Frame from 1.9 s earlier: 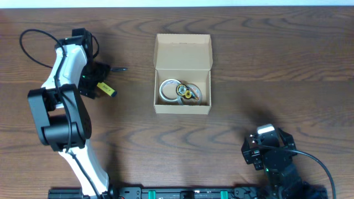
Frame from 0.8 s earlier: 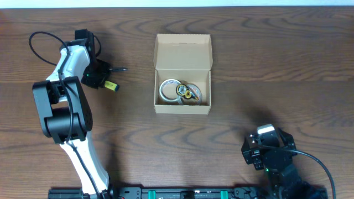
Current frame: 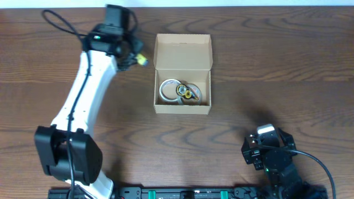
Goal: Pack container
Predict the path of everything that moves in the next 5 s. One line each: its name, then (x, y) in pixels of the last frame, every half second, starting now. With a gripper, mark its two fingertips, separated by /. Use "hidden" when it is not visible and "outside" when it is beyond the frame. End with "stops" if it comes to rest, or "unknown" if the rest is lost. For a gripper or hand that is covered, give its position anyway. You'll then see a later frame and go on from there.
yellow highlighter: (134, 55) (176, 70) (190, 88) (195, 89) stops
robot's left gripper: (133, 54)/(136, 50) (173, 70)/(176, 66) (187, 88)/(190, 84) (191, 90)/(195, 84) (189, 92)/(195, 82) (149, 70)/(156, 52) (99, 82)/(99, 57) (102, 82)/(105, 60) (106, 82)/(108, 66) (109, 77)/(110, 72) (110, 73)/(110, 72)

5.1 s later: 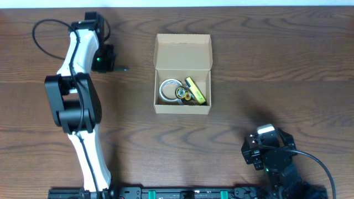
dark pen: (110, 69) (157, 53) (170, 72) (183, 92) hidden hidden hidden hidden hidden hidden hidden
robot's left gripper: (111, 67)/(111, 65) (156, 51)/(157, 49) (176, 79)/(177, 78) (182, 92)/(183, 91) (180, 99)/(183, 94) (179, 92)/(186, 80) (102, 76)/(119, 48) (61, 111)/(89, 89) (61, 112)/(89, 91) (61, 109)/(89, 88) (76, 69)/(103, 50)
robot's right gripper: (247, 138)/(277, 129) (247, 138)/(277, 129) (247, 138)/(277, 129) (247, 138)/(277, 129) (247, 138)/(277, 129) (247, 138)/(277, 129) (247, 138)/(277, 129) (247, 138)/(277, 129) (247, 138)/(277, 129) (244, 129)/(275, 121) (236, 95)/(269, 84)

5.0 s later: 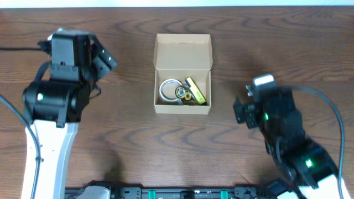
cardboard box with hinged lid: (183, 74) (183, 74) (183, 74) (183, 74) (183, 74) (183, 73) (183, 73) (183, 72) (182, 77) (182, 87) (181, 91)
robot's left gripper: (76, 69)/(103, 50) (101, 46)/(105, 43) (117, 44)/(118, 43) (137, 51)/(137, 51) (150, 54)/(150, 54) (157, 53)/(157, 53) (159, 58)/(159, 57) (157, 53)/(157, 53) (158, 57)/(158, 57) (155, 59)/(155, 59) (138, 63)/(138, 63)
robot's right gripper: (236, 95)/(269, 84) (236, 65)/(237, 65) (262, 63)/(262, 63) (238, 63)/(238, 63) (211, 61)/(211, 61) (208, 55)/(208, 55) (207, 49)/(207, 49) (206, 45)/(206, 45) (206, 47)/(206, 47) (203, 55)/(203, 55) (185, 79)/(185, 79)

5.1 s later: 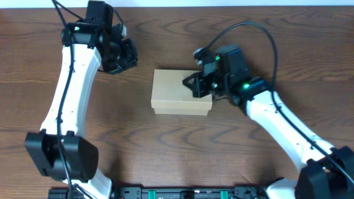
robot's left gripper: (133, 64)/(133, 64) (114, 71)/(114, 71) (113, 71)/(114, 71) (97, 78)/(124, 65) (82, 89)/(114, 77) (86, 129)/(116, 126) (91, 118)/(118, 115) (92, 139)/(118, 132) (79, 139)/(110, 134) (93, 135)/(121, 136) (99, 135)/(126, 140)
robot's right gripper: (182, 83)/(182, 83) (182, 98)/(182, 98) (180, 99)/(180, 99) (174, 96)/(195, 86) (199, 103)/(227, 85) (242, 153)/(272, 131) (247, 156)/(277, 135) (246, 162)/(275, 142) stops

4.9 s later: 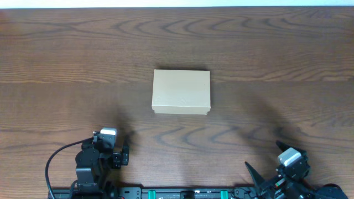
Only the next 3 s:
robot's right gripper: (246, 162)/(275, 142) (246, 162)/(275, 142) (246, 162)/(275, 142) (256, 137)/(289, 130) (252, 130)/(282, 129) (249, 133)/(278, 132) (248, 133)/(277, 132)

